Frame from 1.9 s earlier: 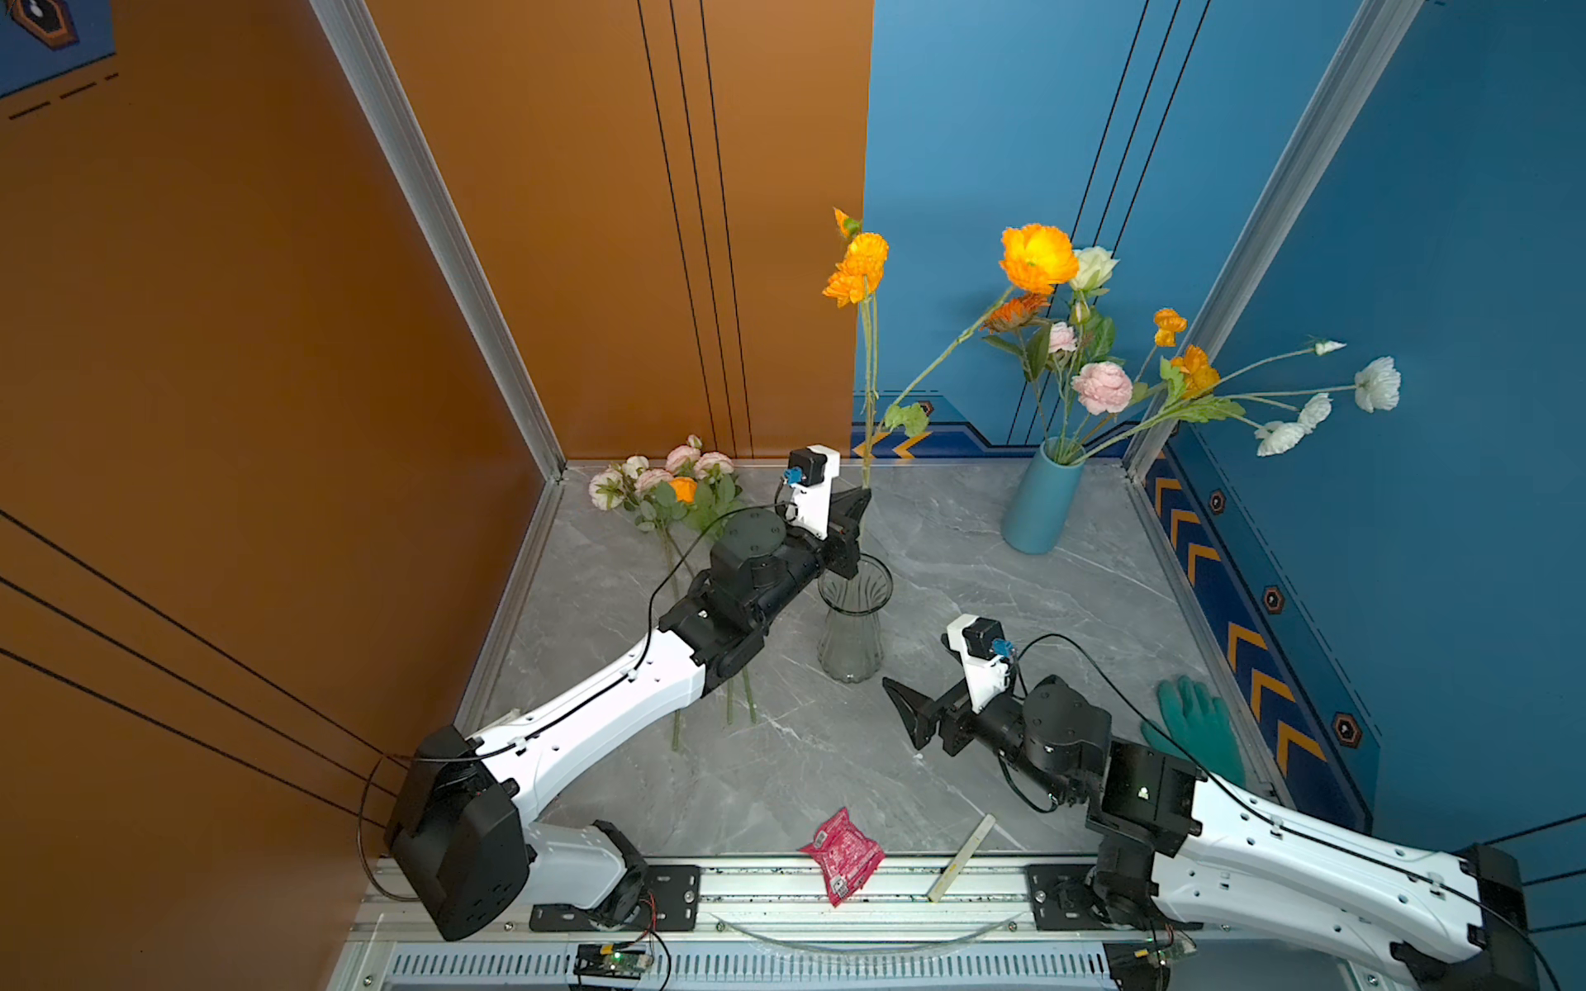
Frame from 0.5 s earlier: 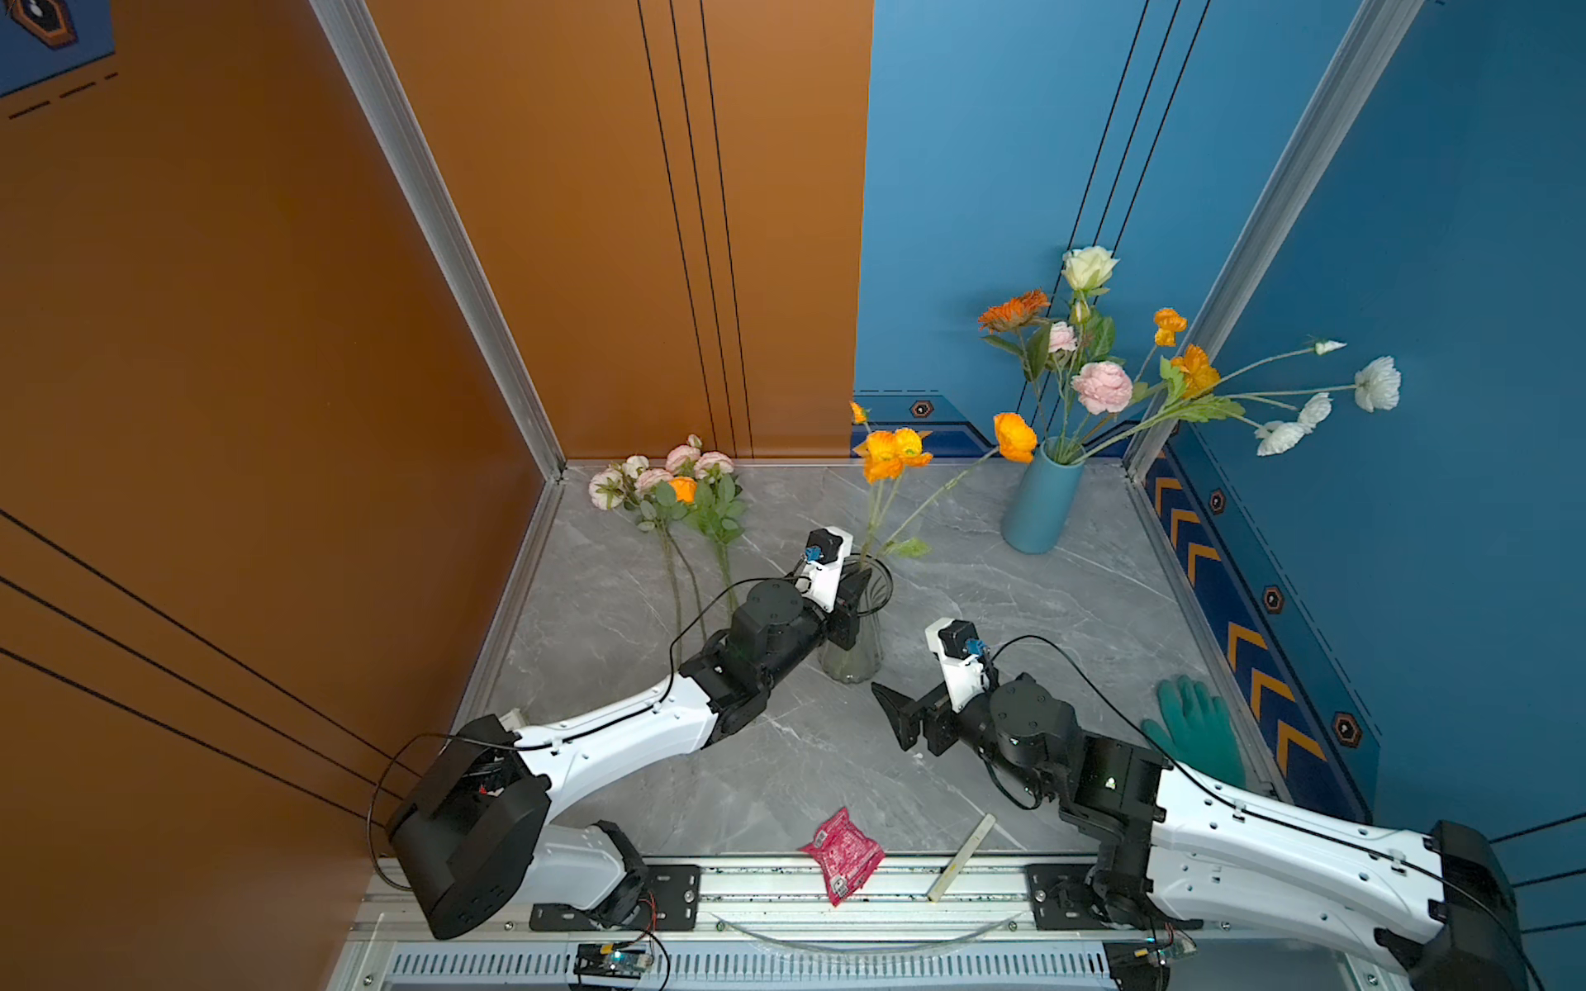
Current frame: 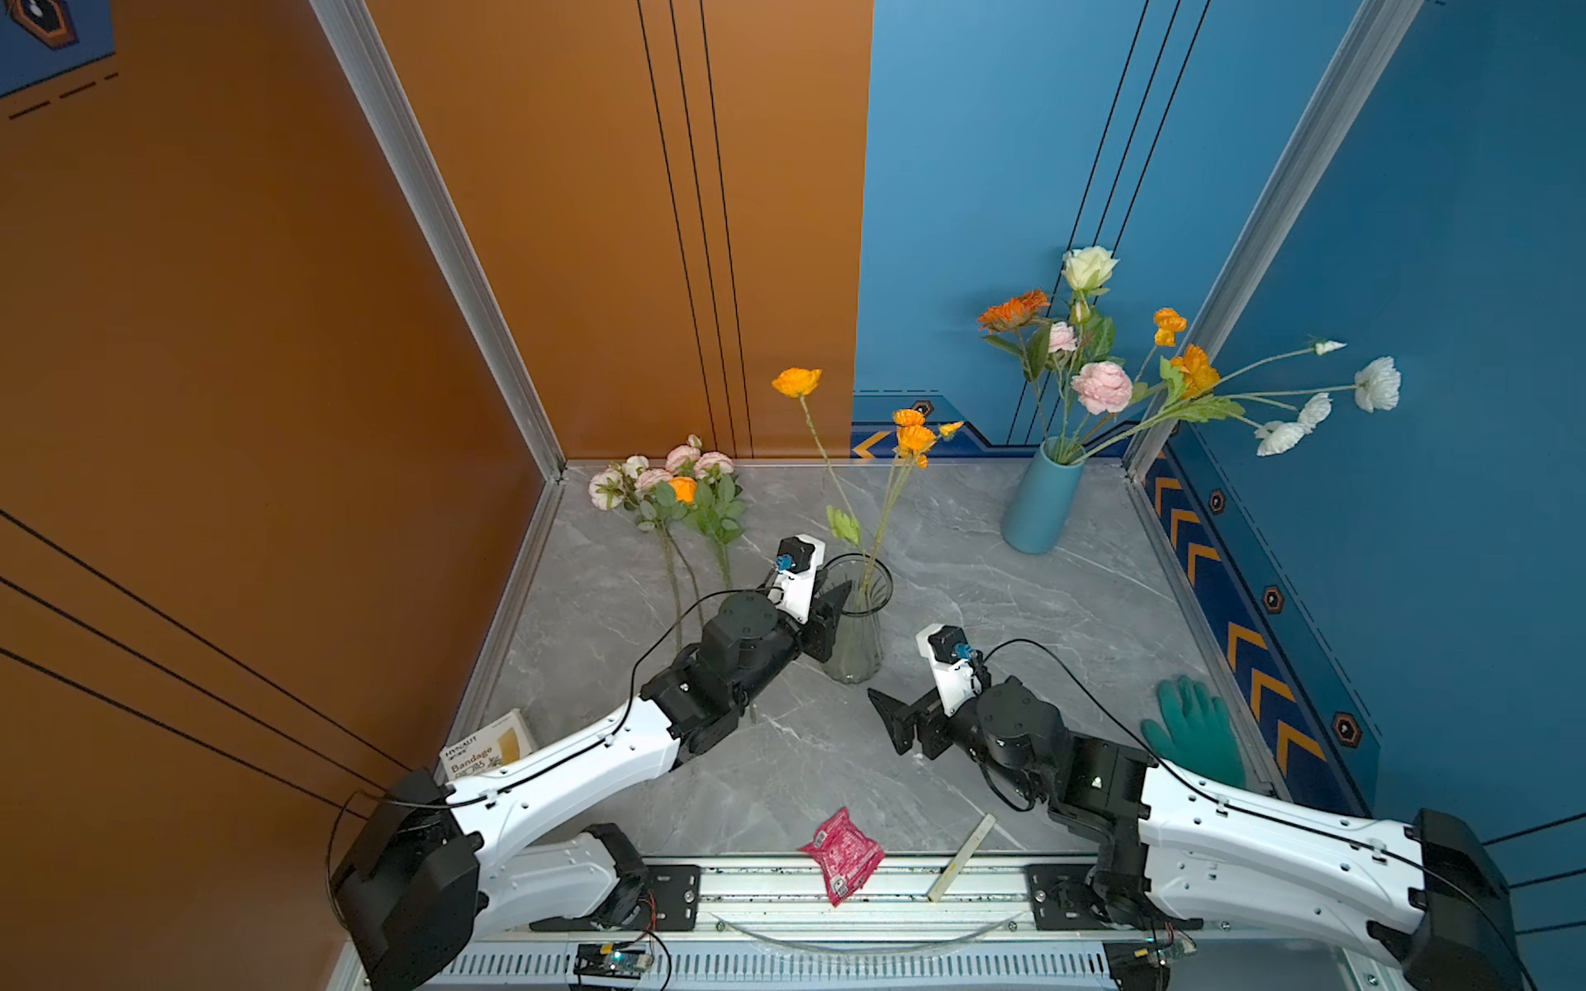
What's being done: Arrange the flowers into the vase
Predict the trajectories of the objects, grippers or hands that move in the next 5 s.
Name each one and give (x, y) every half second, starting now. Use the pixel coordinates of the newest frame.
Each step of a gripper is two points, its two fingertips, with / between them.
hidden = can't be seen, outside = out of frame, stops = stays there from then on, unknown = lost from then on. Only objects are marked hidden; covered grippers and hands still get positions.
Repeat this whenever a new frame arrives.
white rose: (672, 548) (672, 548) (672, 548) (666, 548) (652, 550) (657, 557) (664, 567) (664, 567) (664, 567) (660, 570) (642, 580)
robot's left gripper: (828, 573)/(850, 584) (672, 604)/(696, 598) (670, 646)/(686, 641) (673, 646)/(684, 643) (674, 645)/(677, 644) (660, 623)/(663, 622) (655, 613)/(656, 612) (668, 664)/(689, 658) (676, 622)/(688, 617) (675, 615)/(677, 614) (652, 580)/(654, 579)
robot's right gripper: (869, 693)/(925, 654) (813, 705)/(868, 655) (782, 738)/(834, 682) (782, 738)/(834, 682) (784, 734)/(836, 679) (786, 727)/(840, 673) (793, 722)/(846, 669) (791, 724)/(844, 672) (805, 717)/(859, 668) (811, 711)/(864, 664) (817, 712)/(870, 665)

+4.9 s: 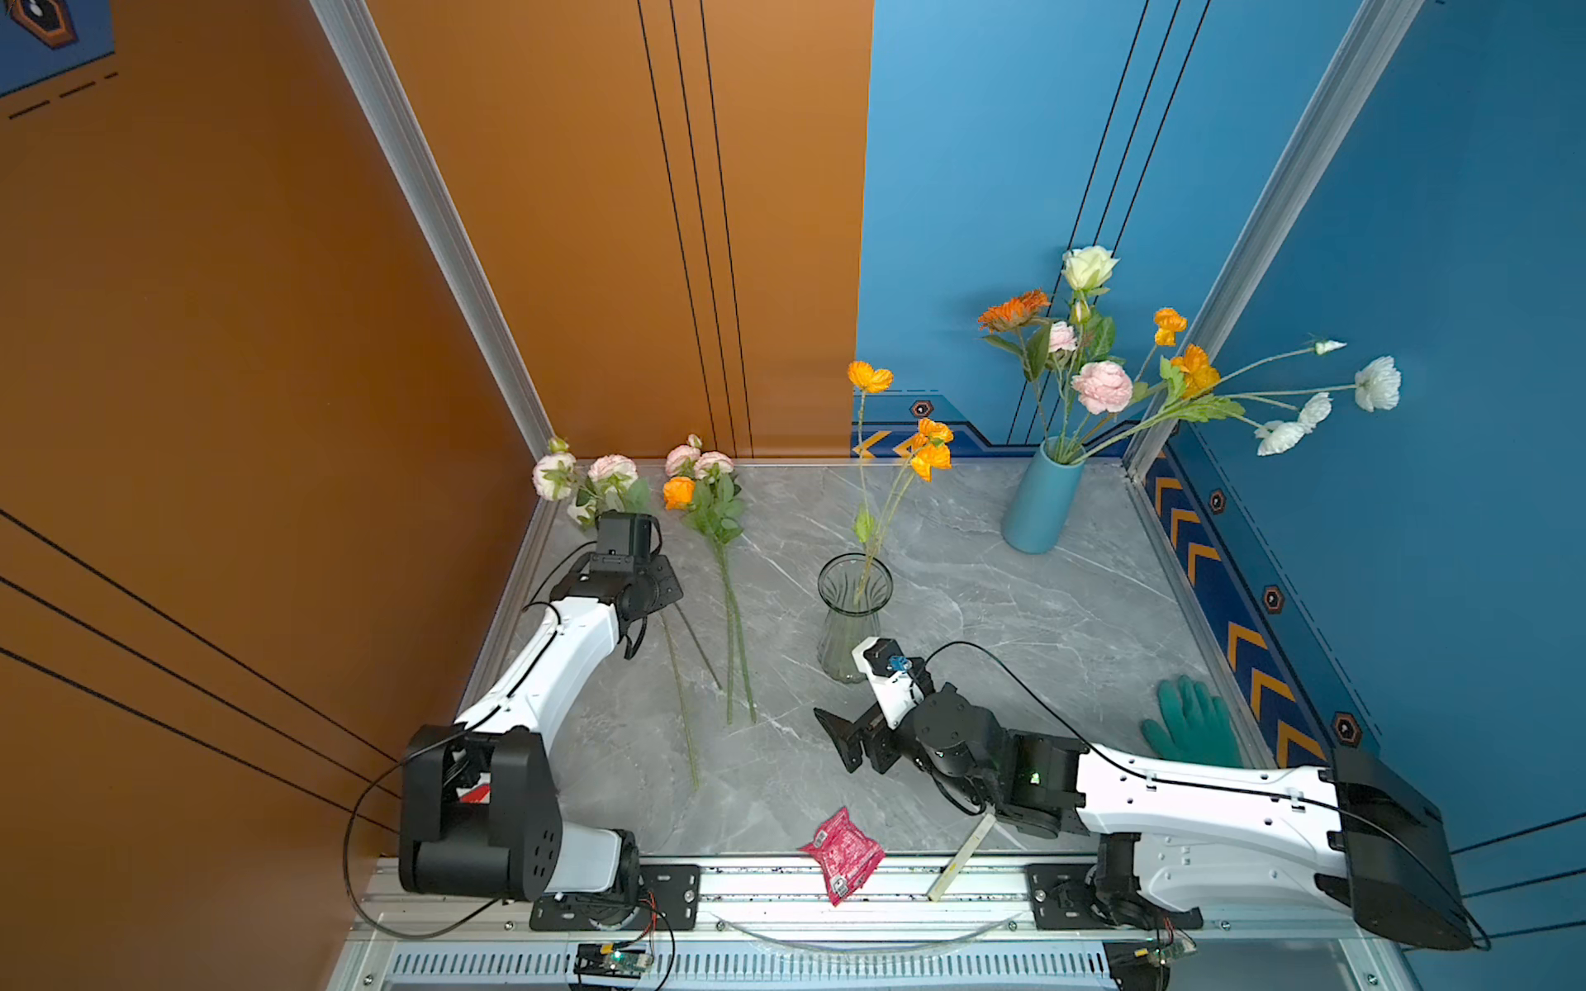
pale pink rose spray: (627, 572) (664, 483) (654, 317) (724, 327) (778, 419) (796, 453) (790, 448) (818, 441) (807, 446) stops
robot's left gripper: (653, 588)/(655, 587) (700, 532)/(703, 532) (749, 408)/(751, 407) (809, 412)/(811, 412) (837, 494)/(840, 494) (845, 533)/(847, 534) (837, 549)/(860, 553) (812, 558)/(848, 566) (714, 589)/(738, 581) (742, 612)/(756, 605) (735, 611)/(750, 604)
robot's right gripper: (817, 712)/(870, 665) (826, 702)/(881, 657) (854, 686)/(912, 644) (868, 679)/(927, 638) (870, 679)/(929, 640) (866, 684)/(924, 645) (864, 685)/(922, 646) (856, 691)/(912, 650) (825, 722)/(878, 671) (800, 739)/(851, 683) (802, 733)/(854, 679)

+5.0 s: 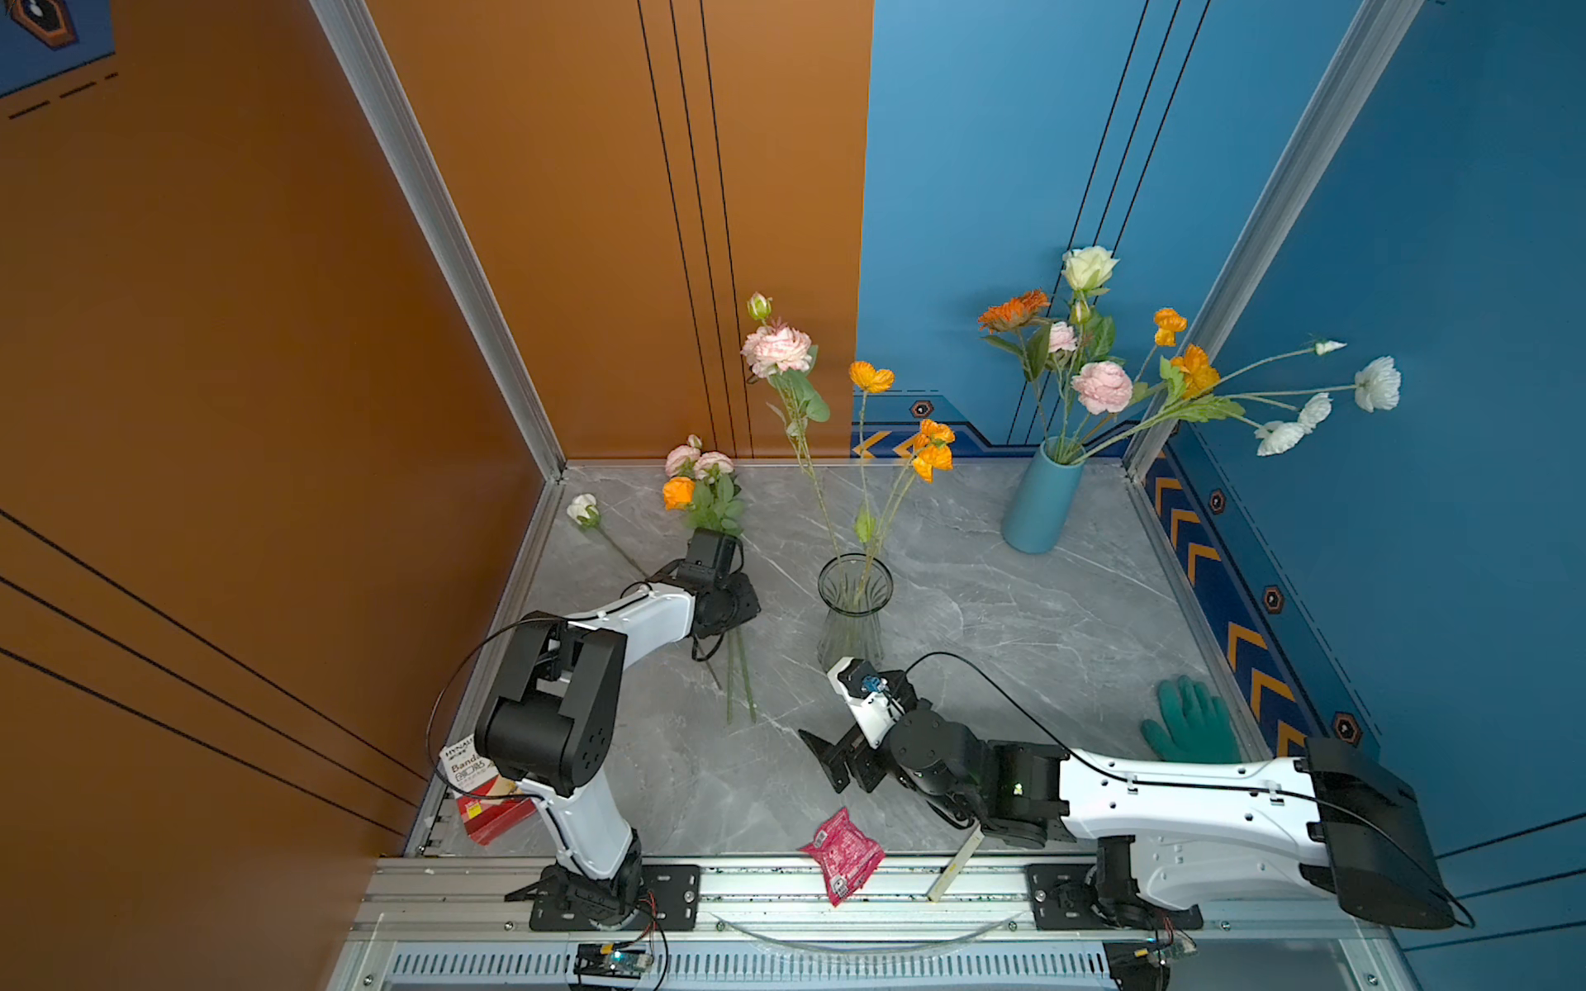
yellow-orange rose: (714, 562) (711, 562) (705, 554) (685, 510) (666, 467) (690, 422) (726, 377) (783, 439) (810, 493) stops
robot's left gripper: (735, 611)/(750, 604) (730, 613)/(747, 605) (729, 607)/(731, 606) (708, 567)/(710, 566) (698, 549)/(700, 548) (781, 516)/(784, 517) (815, 476)/(817, 477) (847, 528)/(850, 529) (840, 564)/(849, 567) (823, 577)/(844, 584) (755, 556)/(796, 563)
robot's right gripper: (802, 733)/(854, 679) (802, 732)/(854, 678) (803, 730)/(855, 677) (804, 728)/(856, 674) (818, 715)/(872, 664) (853, 689)/(910, 645) (867, 688)/(924, 647) (877, 687)/(935, 648) (874, 692)/(931, 652) stops

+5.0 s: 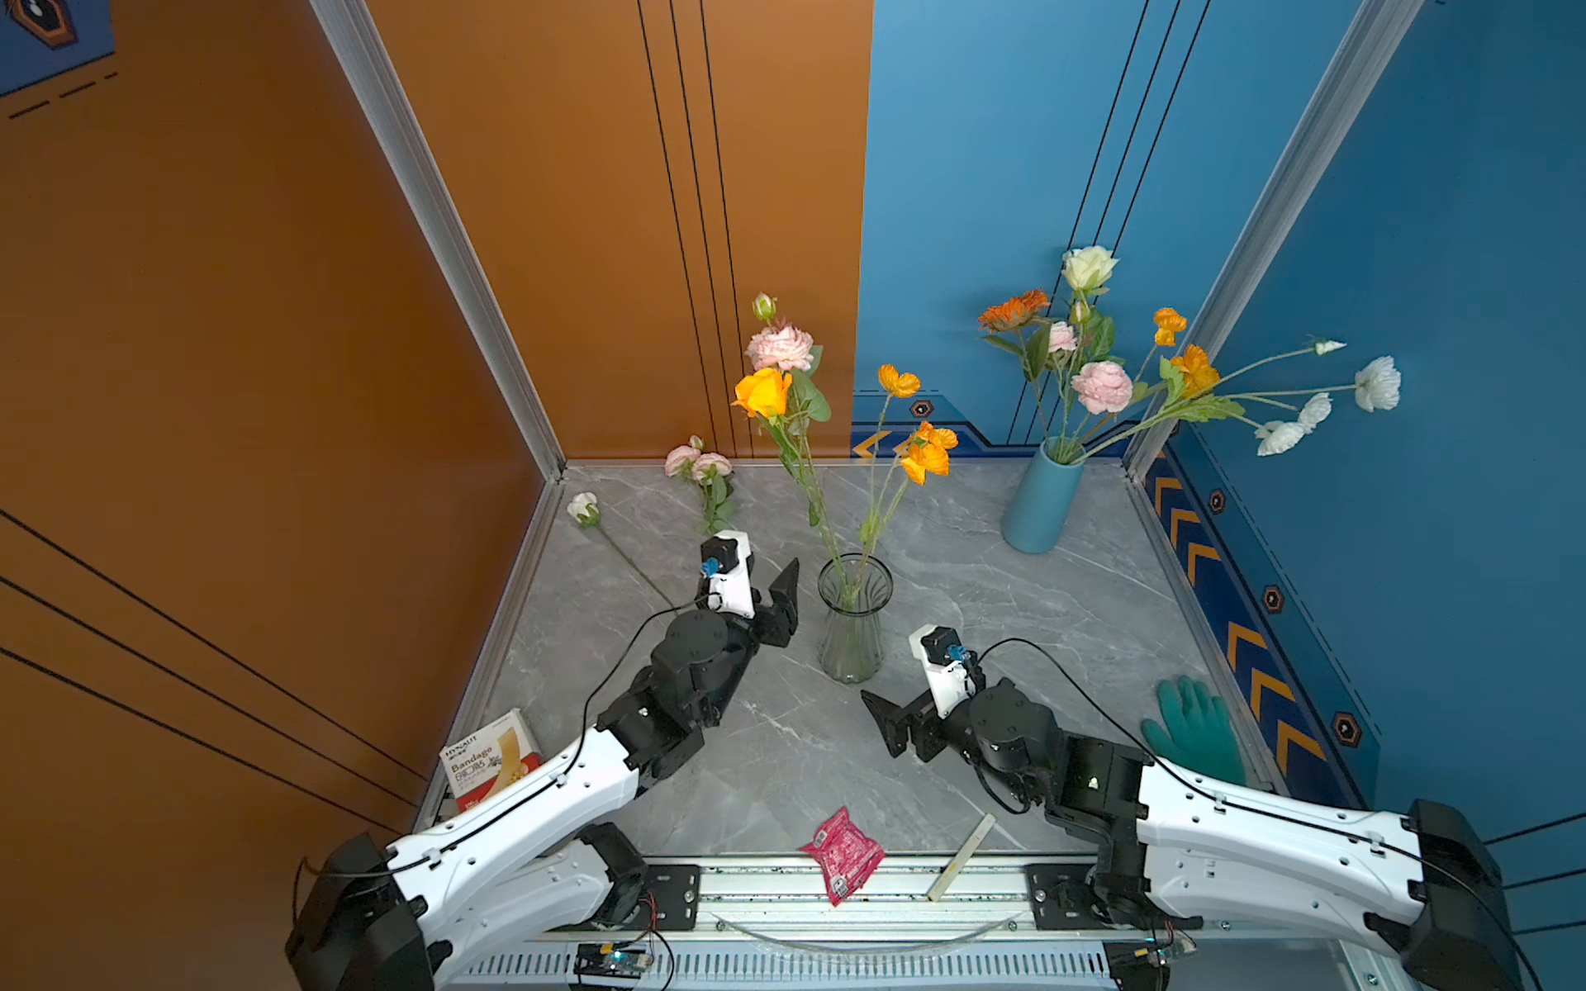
pink rose spray: (706, 543) (706, 543) (706, 543) (683, 528) (660, 514) (645, 466) (642, 367) (902, 251) (959, 295) (984, 364) (973, 427)
robot's left gripper: (755, 556)/(796, 563) (691, 617)/(720, 610) (705, 585)/(723, 580) (715, 587)/(718, 587) (702, 565)/(705, 565) (654, 559)/(656, 558) (700, 510)/(703, 510) (886, 462)/(889, 464) (915, 472)/(917, 474) (914, 512)/(916, 515) (898, 554)/(901, 558)
robot's right gripper: (863, 694)/(920, 654) (814, 717)/(868, 669) (793, 730)/(845, 680) (800, 715)/(851, 668) (800, 714)/(852, 665) (818, 709)/(872, 662) (836, 699)/(892, 655) (883, 683)/(941, 645) (893, 663)/(953, 631) (882, 659)/(940, 625) (881, 662)/(938, 628)

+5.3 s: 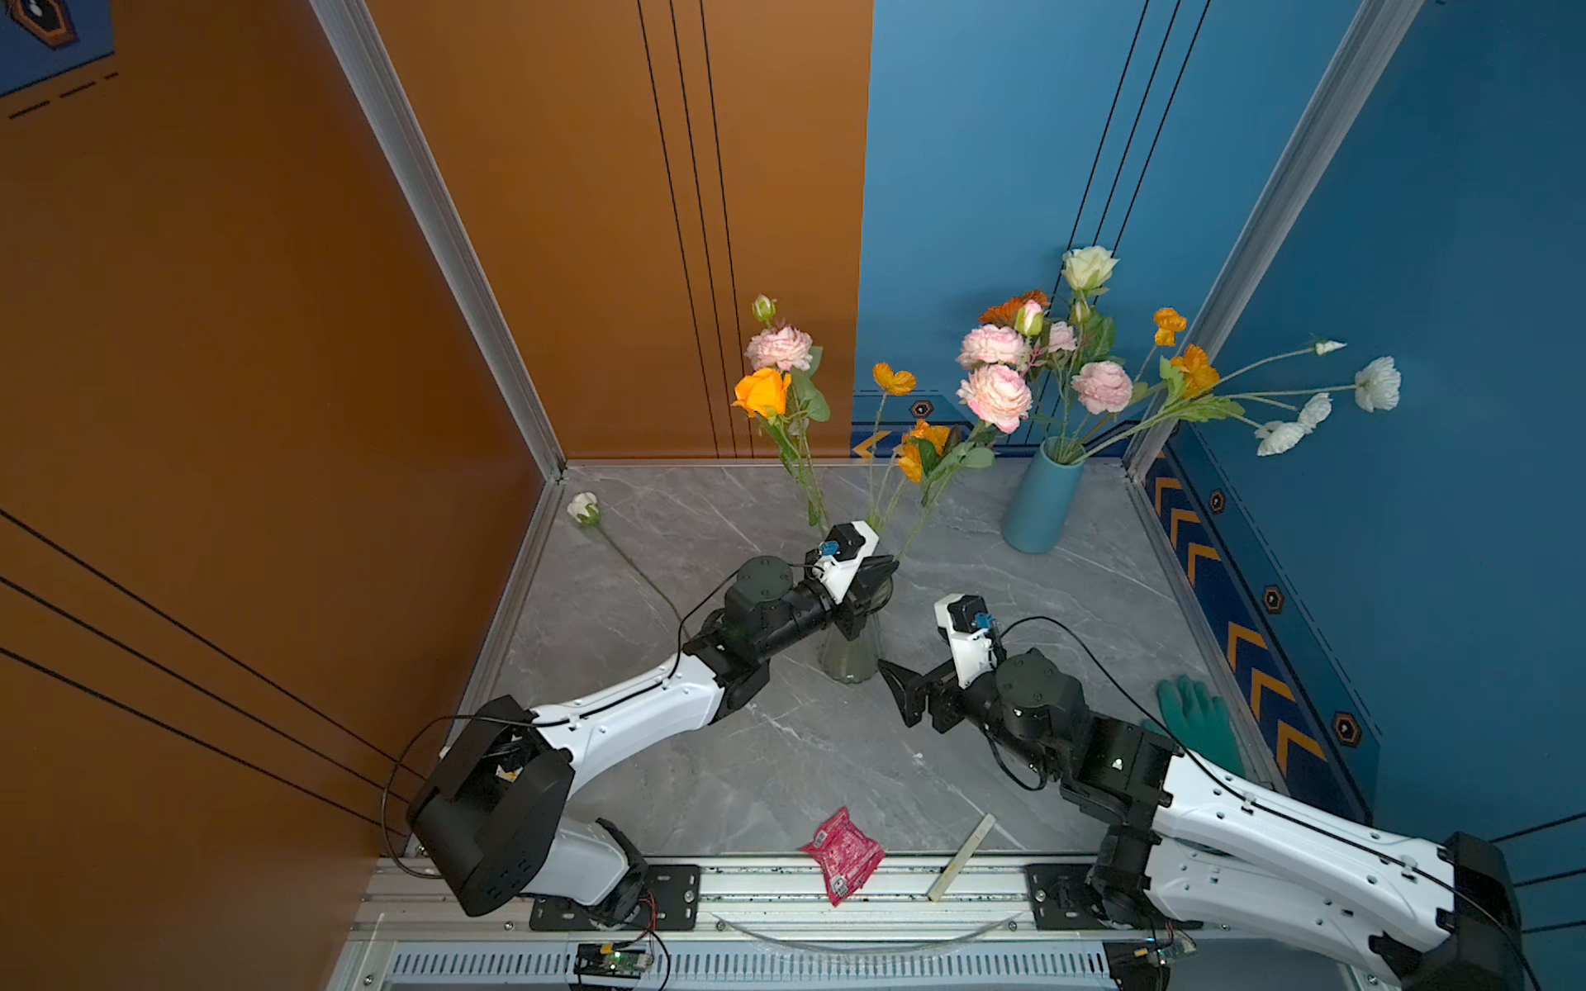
pink rose spray: (954, 446) (981, 468) stops
white rose: (642, 580) (642, 580) (642, 580) (642, 580) (642, 580) (642, 580) (643, 580) (644, 581) (652, 567) (658, 527) (660, 445)
robot's left gripper: (891, 558)/(896, 563) (875, 561)/(885, 572) (754, 540)/(778, 546) (647, 599)/(667, 586) (627, 573)/(640, 561) (624, 570)/(637, 560) (625, 567)/(637, 558) (633, 561)/(634, 560) (648, 548)/(649, 547) (644, 519)/(645, 518) (657, 440)/(659, 439)
robot's right gripper: (880, 664)/(937, 630) (880, 664)/(937, 631) (859, 686)/(916, 643) (794, 720)/(848, 666) (780, 729)/(832, 675) (783, 709)/(834, 661) (796, 707)/(846, 661) (806, 703)/(856, 660) (808, 712)/(857, 664) (818, 716)/(870, 667) (846, 699)/(900, 654)

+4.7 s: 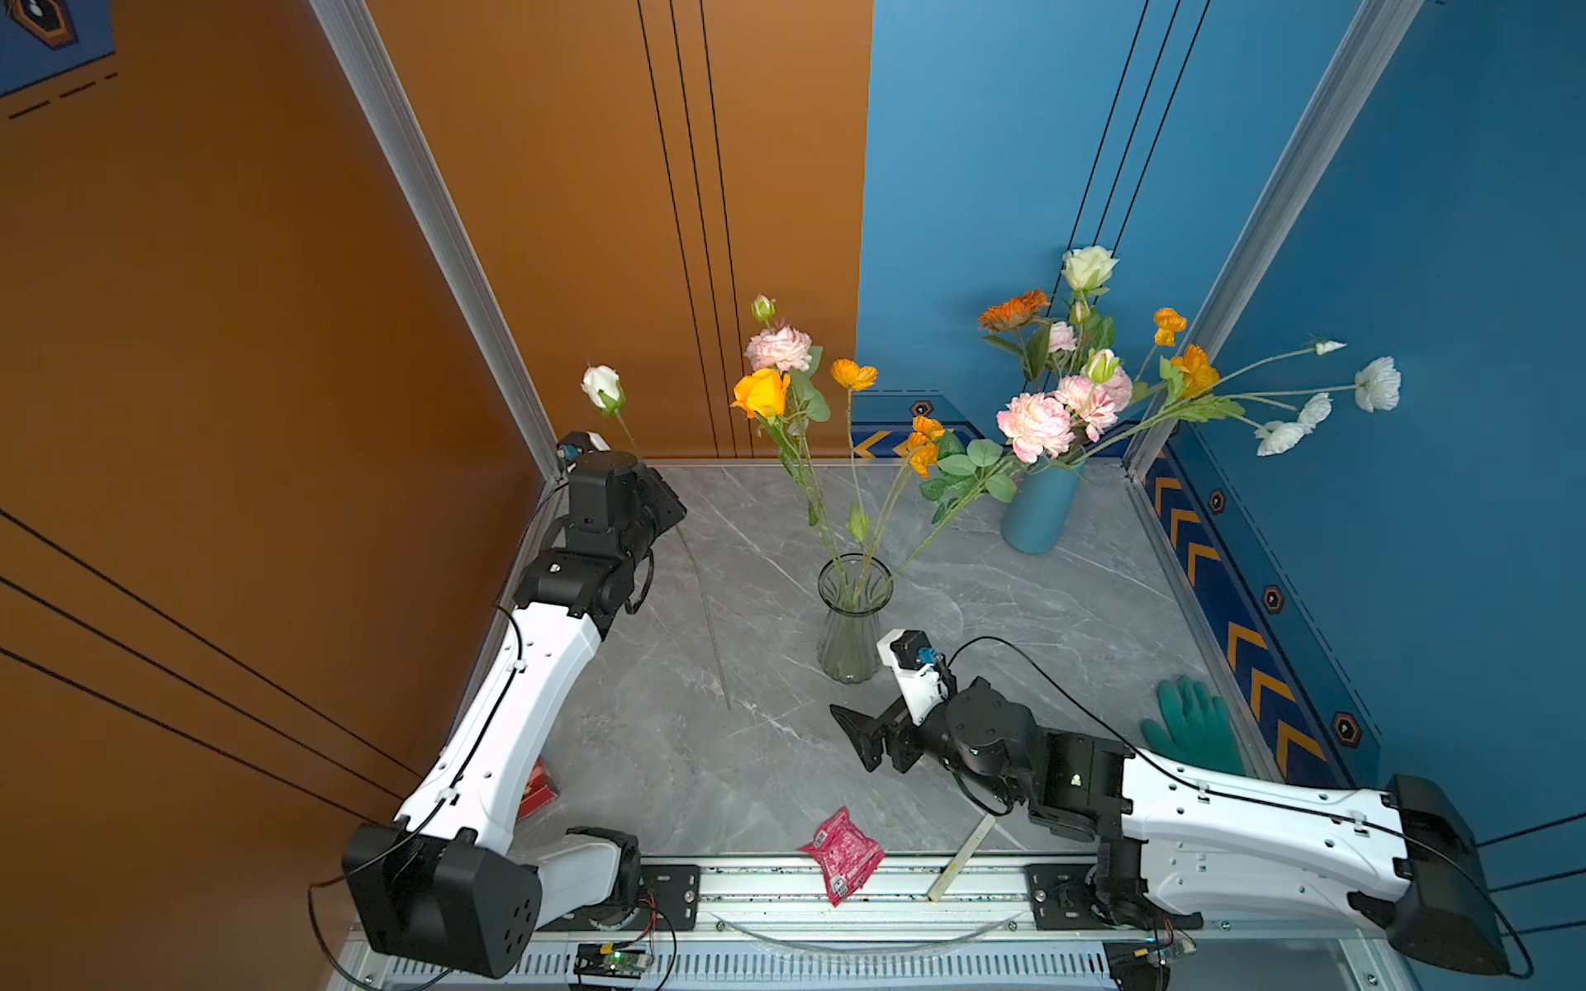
white rose: (659, 500) (662, 396) (748, 481) (771, 624) (771, 624) (771, 624) (771, 624) (763, 644) (709, 590) (677, 530) (694, 457)
robot's left gripper: (654, 489)/(655, 487) (680, 412)/(681, 412) (720, 407)/(721, 407) (711, 483)/(740, 478) (747, 591)/(774, 586) (755, 589)/(770, 585) (760, 586)/(768, 584) (749, 600)/(751, 600) (668, 560)/(670, 559) (665, 506)/(667, 505) (699, 444)/(701, 443)
robot's right gripper: (832, 708)/(886, 661) (847, 699)/(901, 654) (852, 689)/(907, 647) (857, 692)/(913, 650) (854, 711)/(908, 667) (866, 709)/(921, 668) (874, 708)/(929, 669) (885, 705)/(939, 666) (876, 708)/(931, 670) (862, 701)/(916, 661) (849, 700)/(900, 652)

